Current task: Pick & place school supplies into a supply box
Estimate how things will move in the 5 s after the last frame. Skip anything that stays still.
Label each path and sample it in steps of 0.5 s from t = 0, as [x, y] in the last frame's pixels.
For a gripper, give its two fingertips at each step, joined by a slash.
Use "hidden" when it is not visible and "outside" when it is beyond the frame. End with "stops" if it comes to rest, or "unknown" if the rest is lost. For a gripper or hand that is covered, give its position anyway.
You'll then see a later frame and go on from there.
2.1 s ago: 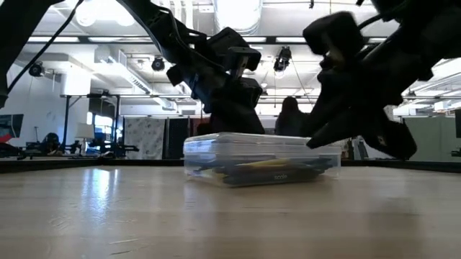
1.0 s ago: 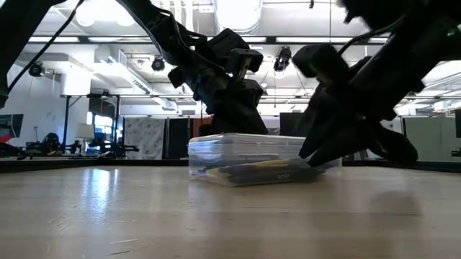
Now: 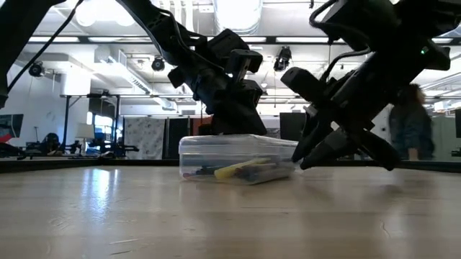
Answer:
robot's left gripper: [260, 143]/[262, 140] [261, 147]/[263, 144] [272, 139]/[274, 135] [264, 146]/[267, 143] [264, 147]/[266, 144] [266, 146]/[268, 142] [265, 142]/[268, 139] [261, 77]/[262, 73] [233, 13]/[233, 9] outside outside
robot's right gripper: [292, 162]/[298, 167] [304, 148]/[311, 154] [298, 143]/[304, 148] [294, 145]/[299, 149] [298, 154]/[304, 158] [293, 157]/[299, 160] [297, 161]/[302, 164] [297, 96]/[301, 100] outside outside [367, 32]/[364, 39]

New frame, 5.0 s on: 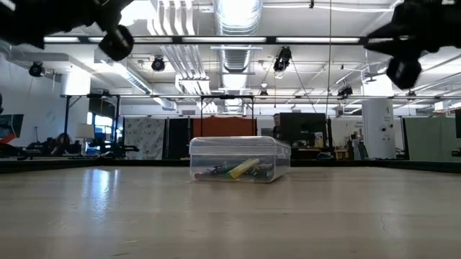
robot's left gripper: outside outside [100, 20]/[96, 15] [99, 52]/[96, 48] [102, 55]/[100, 51] [106, 58]/[104, 54] [108, 59]/[106, 55] [109, 67]/[107, 63] [111, 84]/[109, 80] [110, 103]/[108, 99] [107, 120]/[106, 116]
robot's right gripper: [367, 32]/[364, 39] [385, 35]/[382, 42] [388, 47]/[385, 53] [386, 80]/[383, 86] [372, 63]/[369, 69] [366, 58]/[364, 64] [353, 71]/[352, 76] stops

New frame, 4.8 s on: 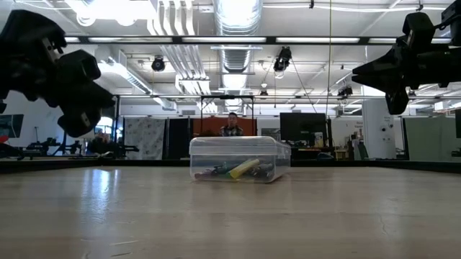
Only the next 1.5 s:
robot's left gripper: [108, 114]/[107, 110] [105, 126]/[104, 122] stops

